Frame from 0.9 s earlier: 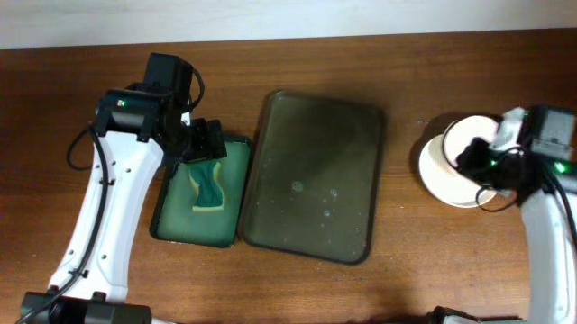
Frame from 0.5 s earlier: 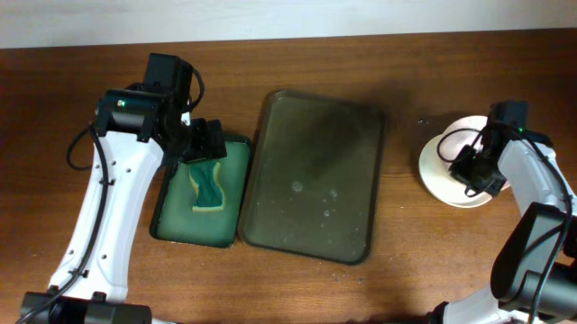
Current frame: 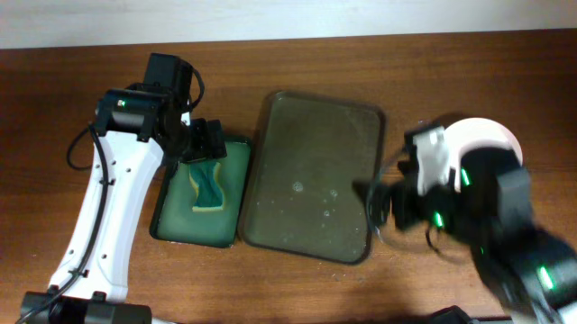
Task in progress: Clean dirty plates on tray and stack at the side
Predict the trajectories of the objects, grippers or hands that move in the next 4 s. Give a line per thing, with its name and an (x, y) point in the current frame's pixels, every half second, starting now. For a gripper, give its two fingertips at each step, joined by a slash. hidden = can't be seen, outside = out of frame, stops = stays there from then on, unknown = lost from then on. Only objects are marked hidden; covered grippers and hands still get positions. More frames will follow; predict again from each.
robot's left gripper: (168, 162)/(217, 150) (168, 161)/(217, 150) (168, 161)/(217, 150) (168, 162)/(217, 150) (121, 191)/(175, 178) (145, 210)/(190, 202) stops
robot's right gripper: (355, 179)/(396, 163) (389, 185)/(438, 177) (380, 203)/(423, 194) stops

